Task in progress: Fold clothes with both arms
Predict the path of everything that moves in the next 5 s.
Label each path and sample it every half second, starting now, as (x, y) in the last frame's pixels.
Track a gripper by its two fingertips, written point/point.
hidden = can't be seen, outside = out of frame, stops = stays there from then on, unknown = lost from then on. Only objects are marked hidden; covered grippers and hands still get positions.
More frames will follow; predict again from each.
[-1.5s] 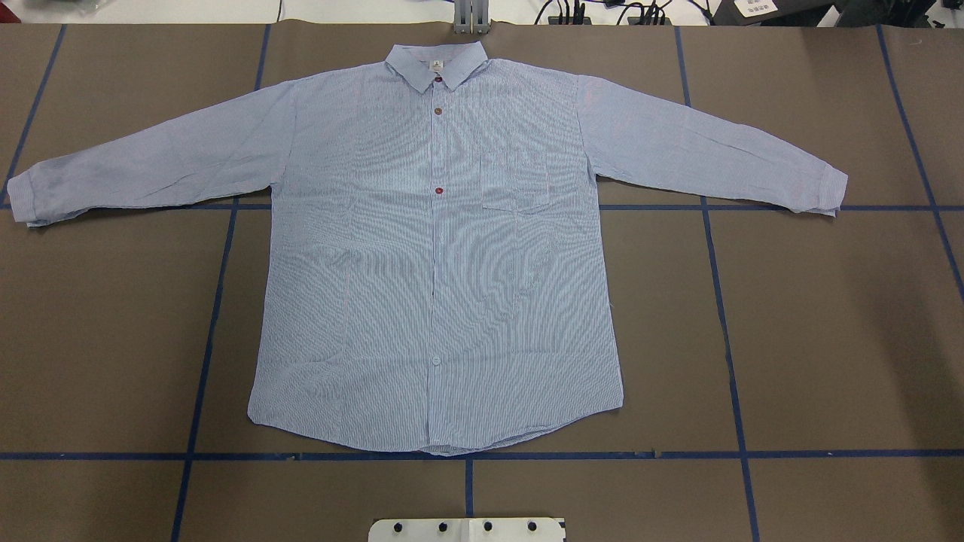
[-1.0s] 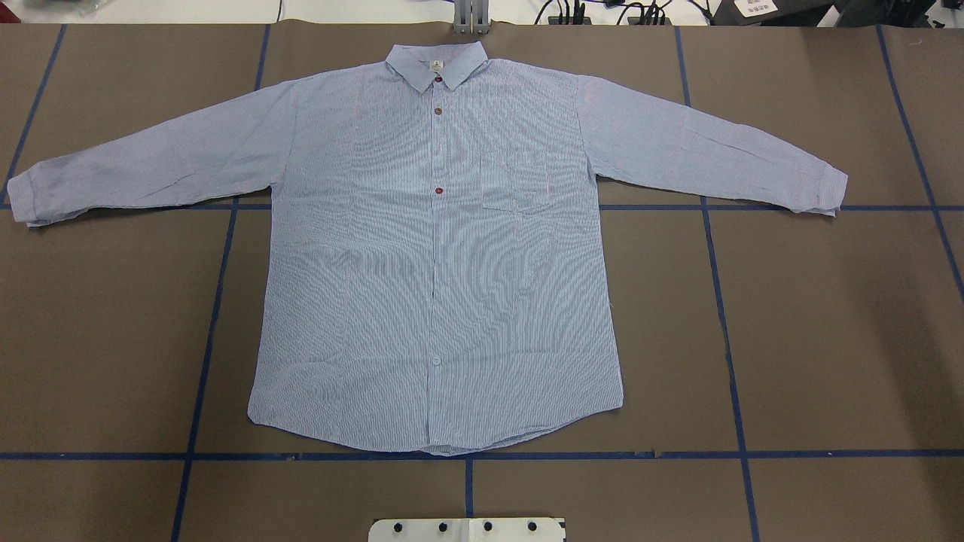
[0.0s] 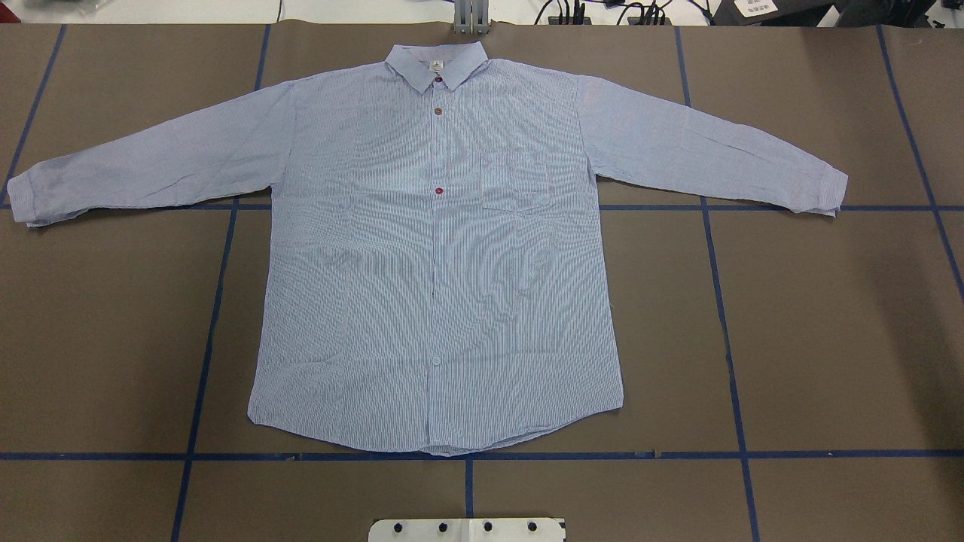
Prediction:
light blue striped shirt: (432, 235) (432, 235) (432, 235) (432, 235) (432, 235) (432, 235) (431, 235) (431, 235) (423, 236) (412, 238) (404, 243)
robot's right gripper: outside (940, 181)/outside (855, 180)/(904, 186) (812, 193)/(858, 200) (817, 205)/(854, 210) (814, 203)/(844, 207) (816, 200)/(824, 201) (820, 191)/(821, 191) (771, 127)/(772, 127) (595, 59)/(596, 59) (453, 75)/(454, 75)

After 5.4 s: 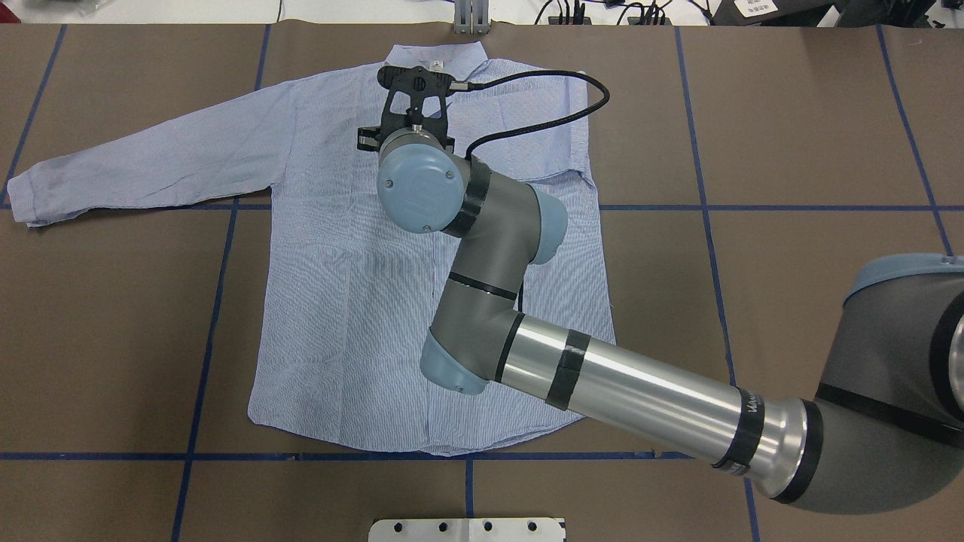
robot's left gripper: outside outside outside outside outside outside/(1, 186) (0, 199)/(44, 202) (9, 203)/(47, 206) (24, 205)/(40, 206) (32, 207)/(32, 207) (72, 189)/(72, 189)
robot's right gripper: (402, 131)/(402, 131) (357, 150)/(381, 153) (369, 116)/(426, 125) (490, 61)/(554, 63) (682, 48)/(749, 38) (753, 51)/(820, 37) (761, 57)/(827, 43) stops

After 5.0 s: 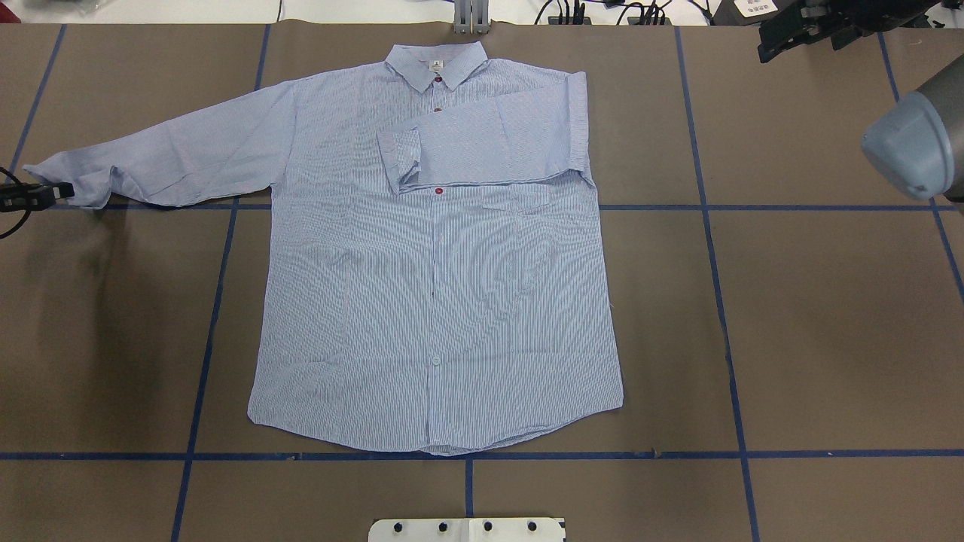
light blue striped shirt: (401, 247) (413, 248) (423, 251) (431, 255) stops
robot's left gripper: (73, 188)/(73, 188) (174, 108)/(174, 108) (360, 92)/(360, 92) (455, 116)/(455, 116) (495, 152)/(495, 152) (504, 170)/(520, 172) (469, 171)/(520, 183) (443, 186)/(490, 209) (415, 190)/(462, 215) (407, 189)/(455, 214) (386, 191)/(433, 217)
robot's right gripper: (762, 56)/(830, 43) (763, 56)/(831, 44) (764, 57)/(832, 46) (765, 59)/(833, 47) (766, 60)/(834, 49) (768, 62)/(835, 52) (757, 63)/(826, 56) (770, 59)/(842, 50) (780, 60)/(855, 50) (783, 65)/(859, 55) (787, 98)/(863, 85)

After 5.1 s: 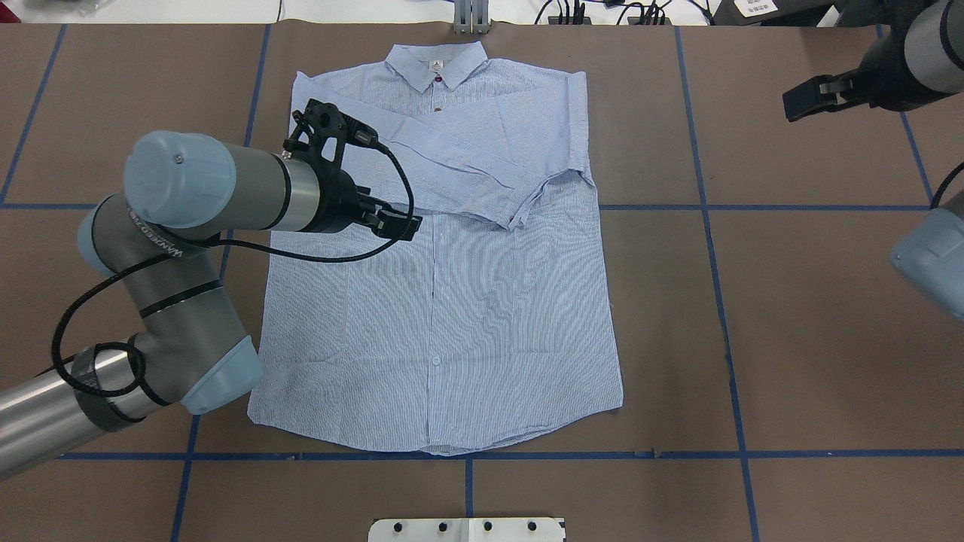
robot's left gripper: (368, 197)/(415, 224) (304, 227)/(350, 253) (245, 272)/(296, 285) (262, 357)/(315, 365) (243, 380)/(292, 387) (239, 385)/(288, 391) (238, 390)/(287, 396) (246, 405)/(290, 409) (254, 408)/(287, 410) (270, 408)/(271, 408) (278, 403)/(279, 403)
robot's right gripper: (793, 117)/(869, 104) (782, 184)/(855, 182) (707, 263)/(777, 272) (666, 304)/(735, 316) (663, 305)/(733, 317) (664, 305)/(733, 317) (664, 305)/(733, 317) (665, 305)/(735, 317) (665, 305)/(735, 318) (665, 305)/(734, 317) (659, 321)/(728, 332)

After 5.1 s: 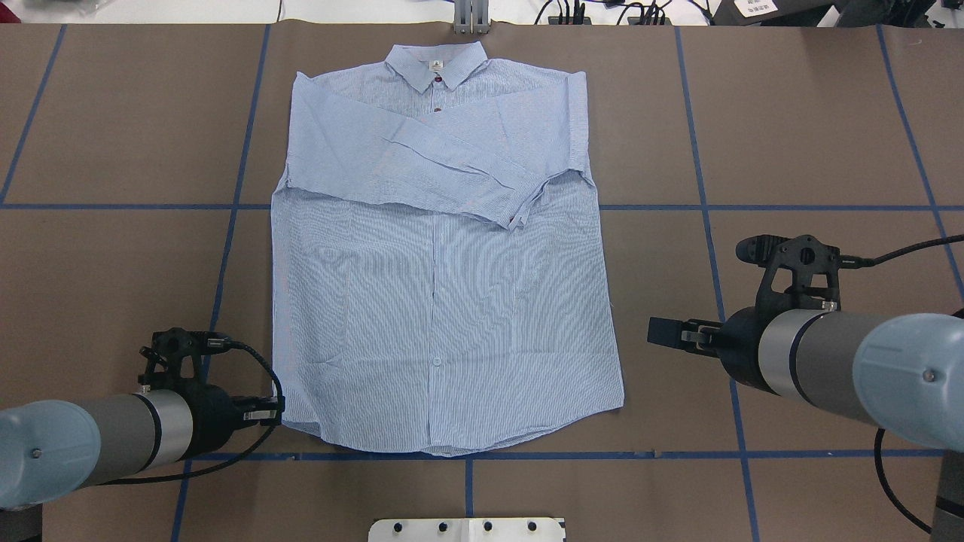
light blue striped shirt: (440, 257) (440, 257) (441, 257) (441, 257) (441, 257) (441, 257) (441, 257) (441, 257) (441, 256) (448, 280) (454, 310)
robot's left gripper: (282, 402)/(283, 402) (293, 399)/(294, 399) (295, 393)/(296, 393) (295, 389)/(296, 389) (295, 387)/(296, 387) (294, 385)/(295, 385) (293, 384)/(294, 384) (293, 383)/(294, 383) (295, 384)/(296, 384) (297, 388)/(298, 388) (244, 410)/(244, 410)
robot's right gripper: (657, 329)/(725, 339) (654, 343)/(716, 356) (633, 353)/(673, 363) (620, 366)/(645, 372) (613, 391)/(637, 397) (610, 404)/(632, 409) (609, 404)/(626, 408) (603, 396)/(616, 400) (604, 382)/(605, 383) (612, 377)/(614, 378) (684, 391)/(686, 392)

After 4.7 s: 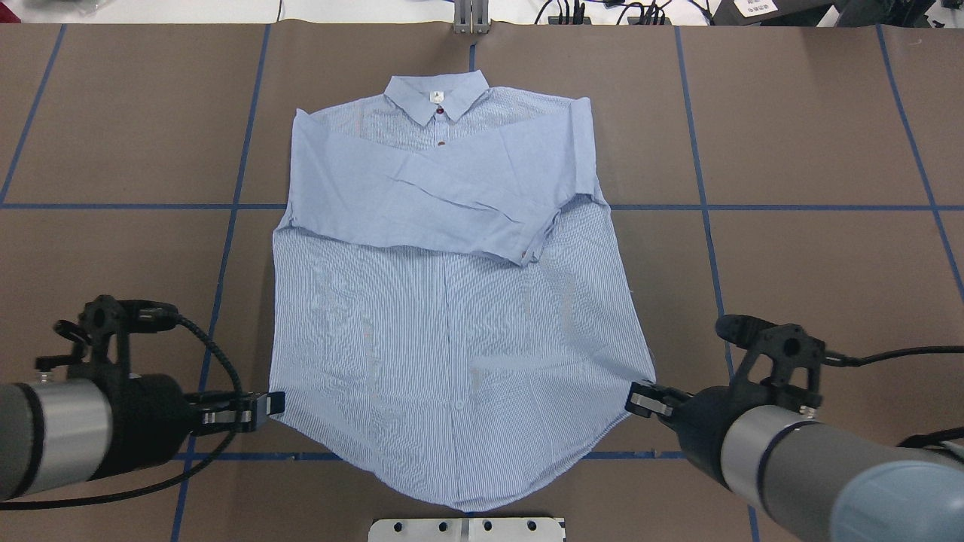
light blue striped shirt: (452, 292) (456, 326) (458, 270) (455, 248) stops
robot's left gripper: (280, 400)/(281, 400) (249, 386)/(250, 386) (314, 283)/(315, 283) (288, 210)/(289, 210) (290, 186)/(291, 186) (300, 182)/(301, 182) (296, 174)/(298, 174) (242, 146)/(283, 164) (214, 218)/(258, 236) (249, 285)/(290, 295) (262, 302)/(300, 308)
robot's right gripper: (643, 389)/(645, 390) (676, 370)/(678, 371) (644, 264)/(646, 265) (625, 187)/(627, 188) (587, 157)/(588, 157) (592, 150)/(593, 151) (593, 145)/(596, 146) (573, 130)/(615, 141) (575, 128)/(629, 141) stops

